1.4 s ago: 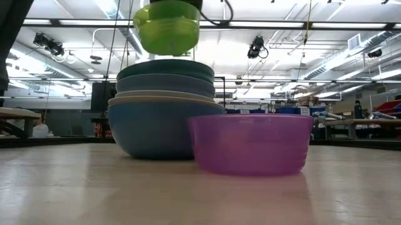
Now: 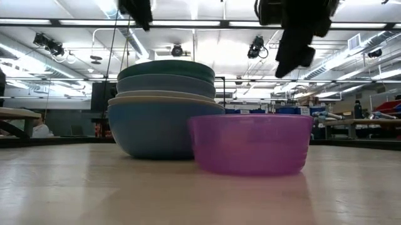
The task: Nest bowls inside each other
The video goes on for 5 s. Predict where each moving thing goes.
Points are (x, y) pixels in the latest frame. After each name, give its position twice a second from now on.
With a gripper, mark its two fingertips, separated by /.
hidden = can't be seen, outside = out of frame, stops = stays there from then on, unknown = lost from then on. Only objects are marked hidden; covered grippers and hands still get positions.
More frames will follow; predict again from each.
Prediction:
translucent purple bowl: (251, 144) (264, 138) (277, 132) (259, 52) (208, 24) (174, 62) hidden hidden hidden hidden hidden
translucent yellow bowl: hidden hidden (226, 140) (226, 140) (226, 140) (226, 140) (226, 140) (226, 140) (225, 137) (223, 120) (221, 104)
robot's left gripper: (149, 33)/(152, 25) (134, 9)/(138, 1) (134, 8)/(137, 0) (133, 7)/outside (134, 7)/outside (132, 9)/(136, 1) (132, 9)/(136, 1) (129, 7)/outside stops
robot's right gripper: (279, 59)/(278, 74) (292, 76)/(295, 94) (288, 133)/(293, 147) (267, 80)/(267, 80) (197, 32)/(197, 32) (178, 85)/(178, 85) (174, 60)/(178, 68) (235, 103)/(235, 103) (243, 128)/(240, 127) (237, 136)/(235, 136) (235, 127)/(235, 127)

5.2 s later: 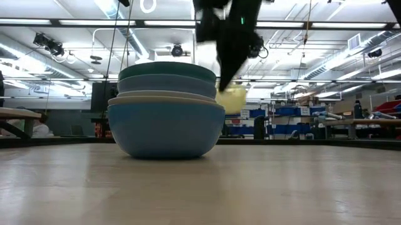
translucent yellow bowl: (221, 97) (193, 77) (179, 70) (178, 67) (177, 65) (174, 71) hidden hidden hidden hidden hidden
robot's left gripper: (128, 6)/outside (129, 6)/outside (128, 7)/outside (128, 7)/outside (127, 7)/outside (128, 7)/outside (128, 7)/outside outside outside outside (118, 19)/(116, 6)
robot's right gripper: (221, 94)/(221, 94) (182, 34)/(182, 34) (184, 69)/(184, 69) (181, 59)/(181, 61) (189, 62)/(185, 67) (176, 46)/(175, 48) (166, 44)/(166, 44) (167, 29)/(167, 29) outside (292, 8)/(292, 8) (281, 49)/(281, 49)

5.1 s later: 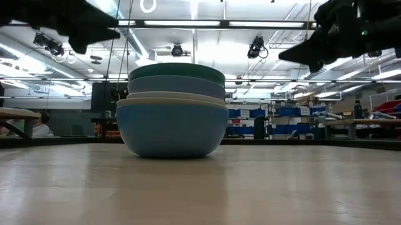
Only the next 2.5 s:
robot's left gripper: (119, 30)/(117, 18) (119, 59)/(116, 51) (116, 76)/(114, 72) stops
robot's right gripper: (279, 55)/(279, 55) (266, 74)/(266, 74) (252, 104)/(252, 104) (255, 125)/(255, 125) stops

